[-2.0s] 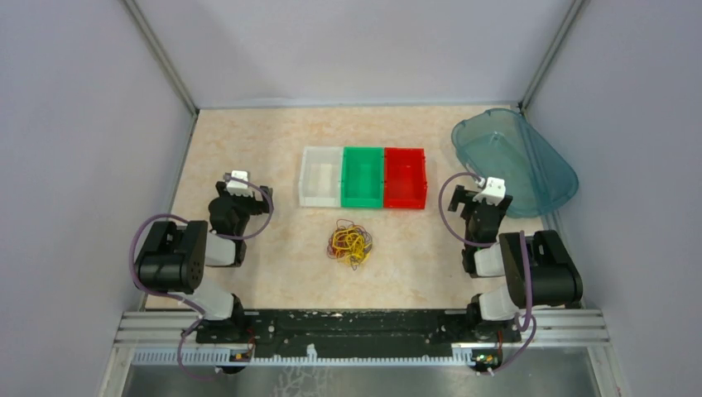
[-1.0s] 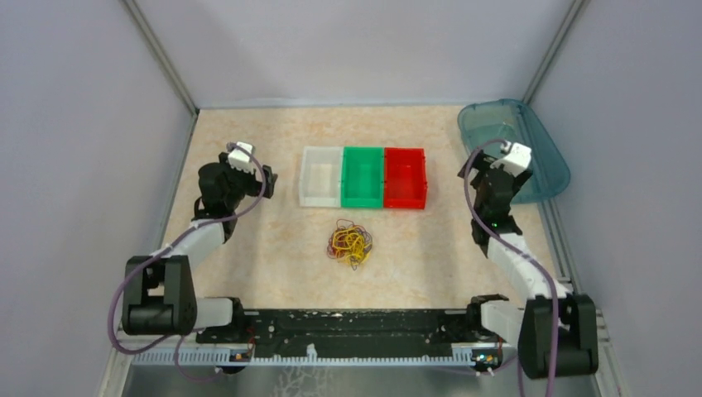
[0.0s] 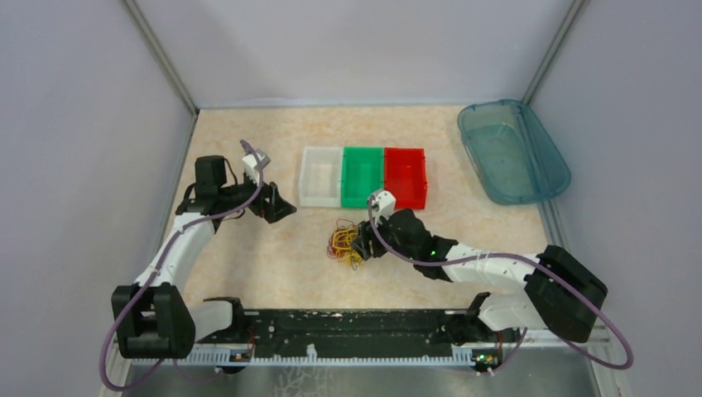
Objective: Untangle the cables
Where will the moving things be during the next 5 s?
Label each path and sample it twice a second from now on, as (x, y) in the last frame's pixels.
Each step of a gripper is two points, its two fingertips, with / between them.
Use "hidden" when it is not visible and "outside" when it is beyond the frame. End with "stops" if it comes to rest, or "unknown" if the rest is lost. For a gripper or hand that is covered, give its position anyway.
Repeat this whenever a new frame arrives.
robot's left gripper: (279, 194)/(296, 208) (278, 198)/(294, 215) (277, 200)/(294, 217) (277, 198)/(293, 215) (278, 197)/(294, 215) (278, 197)/(294, 215) (278, 197)/(293, 215) (279, 201)/(293, 220) (279, 200)/(293, 220) (279, 200)/(293, 221) (285, 213)/(295, 233)
robot's right gripper: (350, 242)/(364, 234) (336, 232)/(346, 225) (341, 231)/(352, 223) (344, 235)/(354, 226) (346, 225)/(357, 214) (347, 232)/(350, 229) (347, 224)/(347, 224) (353, 232)/(364, 216) (357, 235)/(363, 220) (352, 223)/(352, 222) (328, 222)/(328, 221)

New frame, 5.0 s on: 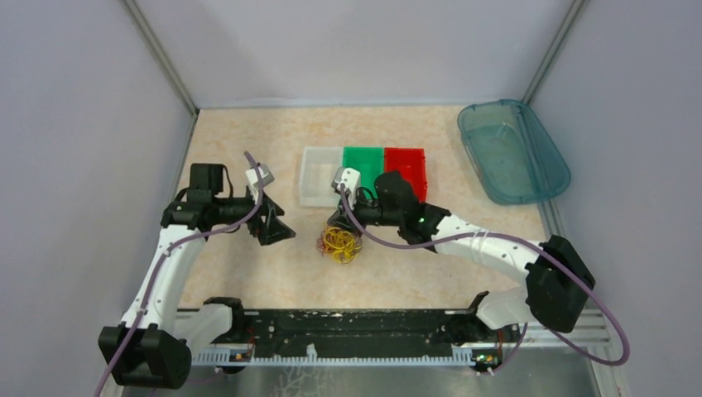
yellow cable: (340, 242) (301, 251) (298, 251) (303, 254) (306, 253) (312, 248) (302, 223) (283, 178) (243, 134) (211, 179) (270, 170)
yellow cable: (342, 246) (300, 255) (298, 257) (303, 259) (306, 258) (315, 259) (320, 263) (328, 262) (338, 269) (336, 250) (320, 211)
red cable: (338, 243) (305, 252) (304, 252) (306, 252) (309, 253) (316, 257) (320, 263) (324, 265) (325, 262) (325, 258) (334, 234)
purple cable: (342, 241) (309, 252) (308, 253) (308, 253) (311, 253) (318, 255) (325, 261) (329, 262) (332, 263) (331, 253) (333, 229)
robot's left gripper: (285, 213)/(296, 233) (299, 223)/(304, 242) (301, 219)/(304, 234) (304, 225)/(304, 225) (301, 210)/(301, 210) (295, 190)/(295, 190) (280, 151)/(280, 151) (224, 78)/(224, 78) (124, 11)/(124, 11) (208, 66)/(208, 66) (253, 112)/(253, 112)
robot's right gripper: (328, 222)/(328, 221) (306, 222)/(307, 222) (298, 217)/(298, 217) (295, 220)/(302, 201) (309, 240)/(316, 218) (286, 235)/(290, 224) (307, 256)/(311, 247) (313, 257)/(320, 247) (327, 266)/(334, 256) (308, 229)/(321, 202) (295, 222)/(306, 192)

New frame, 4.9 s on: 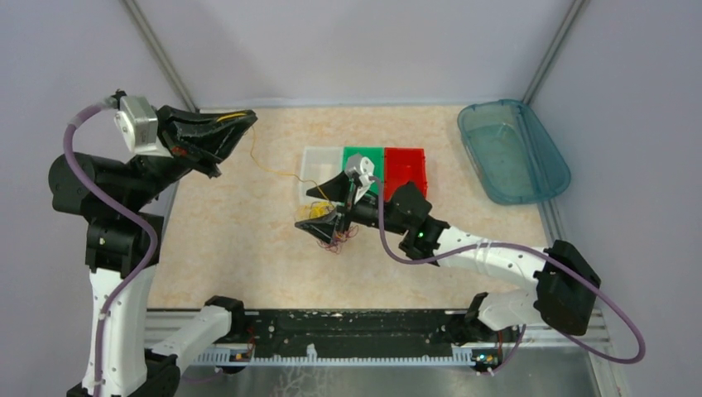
yellow cable: (278, 169) (217, 181) (226, 182) (236, 185) (239, 175) (261, 176) (259, 177) (258, 177) (258, 171) (240, 164) (219, 156)
yellow cable: (320, 211) (316, 214) (323, 223) (340, 235) (344, 237) stops
red cable: (335, 235) (328, 226) (335, 241) (347, 259) (350, 264) stops
purple cable: (333, 230) (328, 223) (334, 236) (346, 252) stops
robot's left gripper: (253, 112)/(253, 112) (197, 78)/(197, 78) (199, 91)/(199, 91) (198, 88)/(198, 88) (210, 91)/(210, 91) (235, 111)/(235, 111) (240, 113)/(240, 113) (238, 112)/(238, 112) (226, 97)/(226, 97) (189, 76)/(189, 76) (129, 47)/(129, 47)
robot's right gripper: (295, 222)/(306, 192) (315, 237)/(331, 215) (315, 232)/(325, 218) (343, 256)/(348, 249) (337, 245)/(351, 224) (288, 206)/(299, 173) (273, 218)/(276, 200) (266, 219)/(271, 198) (280, 235)/(281, 232) (291, 251)/(292, 249) (300, 259)/(301, 258)

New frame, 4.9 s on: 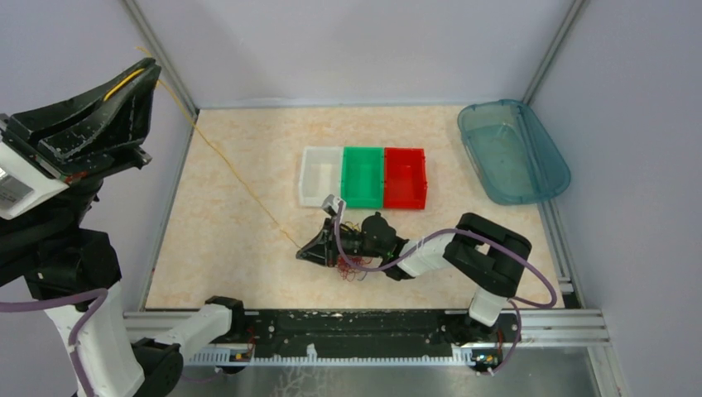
yellow cable: (223, 157) (209, 154) (217, 137) (214, 126) (254, 103) (263, 99) (288, 93) (303, 93) (313, 95) (318, 102) (320, 118)
robot's left gripper: (151, 57)/(151, 57) (115, 47)/(115, 47) (154, 32)/(154, 32) (174, 1)/(174, 1) outside outside outside outside outside outside (312, 11)/(312, 11)
robot's right gripper: (296, 255)/(296, 253) (301, 264)/(307, 252) (304, 246)/(315, 219) (315, 229)/(329, 206) (322, 228)/(339, 207) (331, 222)/(350, 204) (332, 222)/(352, 204) (339, 221)/(359, 204) (341, 223)/(362, 206) (346, 222)/(366, 206) (348, 221)/(369, 205)

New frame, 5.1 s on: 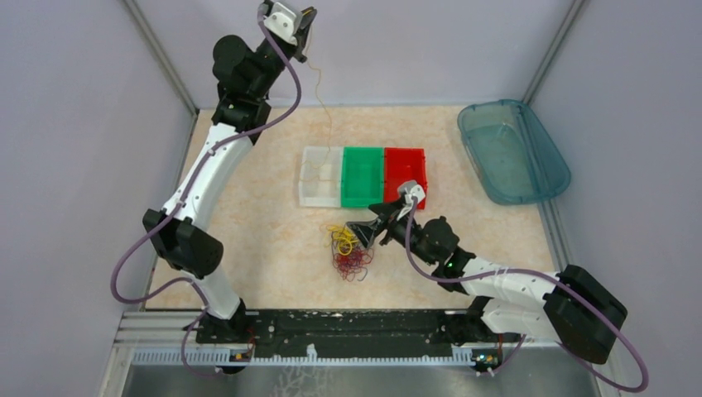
yellow cable: (324, 123) (324, 150) (320, 168) (321, 175) (322, 180) stops
yellow cable: (342, 239) (342, 239) (342, 239) (342, 239) (342, 239) (342, 239) (342, 239) (344, 239) (351, 253) stops
red cable: (352, 262) (352, 262) (352, 262) (352, 262) (352, 262) (352, 262) (352, 262) (352, 262) (358, 275) stops
purple cable: (351, 254) (351, 254) (351, 254) (351, 254) (351, 254) (351, 254) (351, 254) (351, 255) (356, 269) stops
robot's left gripper: (314, 9)/(314, 9) (317, 64)/(317, 64) (309, 96)/(309, 96) (316, 120)/(316, 120) (327, 150)/(328, 151) (323, 151)/(335, 164) (308, 114)/(330, 135) (295, 157)/(313, 175) (302, 163)/(317, 182) (312, 174)/(324, 192) (312, 163)/(324, 178)
robot's right gripper: (349, 220)/(369, 205) (355, 213)/(376, 199) (355, 214)/(376, 201) (355, 214)/(376, 201) (357, 212)/(378, 200) (358, 212)/(379, 200) (351, 218)/(372, 205) (337, 239)/(354, 225) (362, 254)/(364, 252) (359, 251)/(374, 240) (346, 236)/(359, 220)

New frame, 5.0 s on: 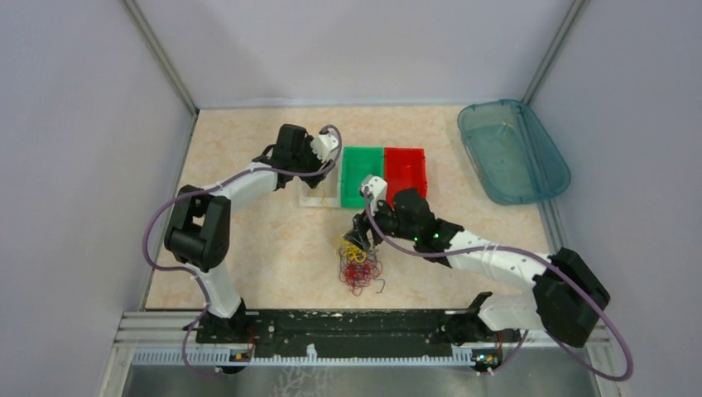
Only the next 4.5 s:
yellow cable: (353, 251) (358, 251) (358, 251) (350, 243) (340, 244) (328, 248) (327, 248) (317, 243) (307, 227) (298, 194)
red cable: (359, 274) (359, 274) (359, 274) (357, 271) (349, 268) (339, 267) stops
purple cable: (359, 269) (359, 269) (359, 269) (356, 264) (348, 262) (339, 261) stops
robot's left gripper: (312, 162)/(325, 177) (281, 129)/(301, 145) (266, 134)/(287, 153) (266, 147)/(287, 166) (287, 191)/(295, 214) (304, 215)/(307, 236) (307, 223)/(307, 223) (303, 215)/(303, 215) (301, 200)/(301, 200) (292, 160)/(292, 160)
robot's right gripper: (344, 236)/(357, 220) (332, 238)/(339, 218) (330, 251)/(331, 235) (327, 232)/(327, 231) (318, 222)/(318, 221) (308, 223)/(309, 222) (306, 227)/(307, 221) (319, 232)/(327, 209) (288, 234)/(291, 212) (296, 251)/(299, 237)

